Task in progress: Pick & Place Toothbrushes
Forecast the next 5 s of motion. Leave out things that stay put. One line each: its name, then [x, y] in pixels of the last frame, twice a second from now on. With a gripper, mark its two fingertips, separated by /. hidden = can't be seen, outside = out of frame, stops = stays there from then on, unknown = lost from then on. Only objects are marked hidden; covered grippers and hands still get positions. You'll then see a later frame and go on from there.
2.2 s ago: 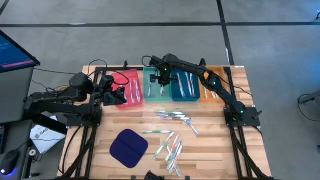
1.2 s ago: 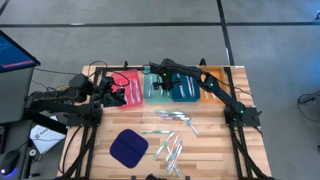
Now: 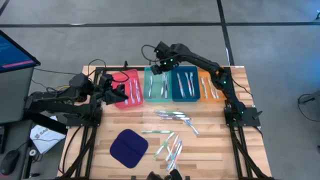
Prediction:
robot's left gripper: [129, 98]/[126, 99] [131, 83]/[129, 84] [135, 95]/[132, 97] [135, 119]/[134, 121] [138, 122]/[137, 123] [150, 116]/[149, 117] [158, 108]/[158, 109] [169, 108]/[169, 110] [168, 121]/[167, 125] [170, 117]/[170, 121] [170, 116]/[170, 120]
robot's right gripper: [157, 73]/[163, 71] [159, 80]/[164, 75] [155, 91]/[160, 86] [151, 106]/[157, 100] [128, 145]/[131, 136] [149, 137]/[151, 128] [171, 131]/[171, 123] [183, 120]/[181, 114] [186, 115]/[185, 110] [186, 114]/[186, 109] [188, 117]/[187, 113]

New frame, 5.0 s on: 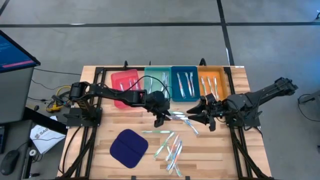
robot's right gripper: [188, 117]/[187, 113] [190, 116]/[189, 114] [192, 114]/[192, 112] [189, 120]/[189, 118] [184, 124]/[184, 122] [182, 131]/[183, 129] [180, 128]/[180, 126] stops

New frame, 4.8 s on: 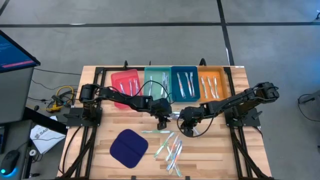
robot's left gripper: [169, 118]/[170, 122] [169, 118]/[170, 122] [171, 117]/[172, 121] [172, 117]/[172, 121] [173, 117]/[173, 121] [173, 117]/[174, 121] [174, 117]/[175, 121] stops
robot's right gripper: [180, 129]/[180, 127] [178, 128]/[178, 126] [176, 128]/[176, 127] [174, 131]/[174, 130] [171, 130]/[171, 129] [171, 131]/[171, 130] [171, 131]/[171, 129] [170, 130]/[170, 129] [169, 129]/[169, 127] [168, 126]/[168, 125] [168, 126]/[168, 125]

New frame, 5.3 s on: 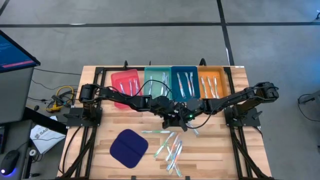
robot's left gripper: [176, 116]/[177, 120] [176, 116]/[177, 120] [176, 116]/[177, 120] [176, 119]/[177, 122] [163, 115]/[163, 119] [156, 109]/[156, 113] [152, 102]/[150, 107] [156, 105]/[154, 109] stops
robot's right gripper: [168, 125]/[168, 124] [168, 125]/[168, 124] [168, 125]/[168, 124] [168, 126]/[168, 125] [177, 125]/[177, 123] [174, 125]/[174, 124] [171, 125]/[171, 124] [173, 125]/[174, 121] [180, 121]/[180, 114] [181, 124]/[181, 118] [182, 121]/[182, 118]

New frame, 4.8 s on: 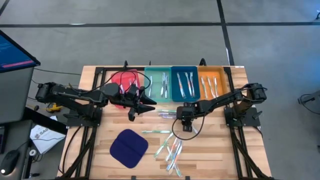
purple and white toothbrush: [177, 118] [175, 118] [165, 114] [149, 94] [148, 68] [148, 64] [148, 66] [148, 66] [150, 70] [151, 76] [153, 77]
robot's left gripper: [157, 104]/[155, 109] [157, 104]/[155, 109] [153, 97]/[152, 101] [130, 85]/[127, 89] [138, 88]/[137, 91] [149, 71]/[148, 73] [147, 63]/[147, 65] [150, 64]/[150, 65] [150, 68]/[150, 68] [152, 74]/[152, 74] [155, 77]/[155, 77]
robot's right gripper: [182, 122]/[182, 117] [181, 121]/[181, 120] [171, 121]/[171, 120] [153, 102]/[153, 102] [150, 76]/[150, 76] [150, 74]/[150, 74] [150, 75]/[150, 75] [151, 75]/[151, 75] [151, 78]/[151, 78] [152, 81]/[154, 79] [152, 83]/[154, 81]

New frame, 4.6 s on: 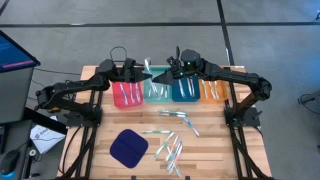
purple and white toothbrush: [151, 78] [153, 77] [154, 76] [157, 73] [161, 73] [160, 79] [160, 82] [159, 85] [158, 87] stops
robot's left gripper: [152, 76]/[152, 76] [156, 77]/[156, 77] [155, 74]/[155, 74] [154, 73]/[154, 73] [146, 77]/[147, 77] [131, 82]/[129, 84] [130, 84]/[128, 86] [131, 84]/[128, 86] [131, 85]/[128, 87] stops
robot's right gripper: [152, 81]/[153, 80] [152, 83]/[154, 81] [151, 83]/[152, 82] [153, 80]/[154, 80] [159, 76]/[160, 76] [155, 81]/[156, 81] [158, 85]/[158, 85] [158, 92]/[158, 92] [156, 89]/[158, 90] [153, 86]/[160, 87] [144, 92]/[151, 89]

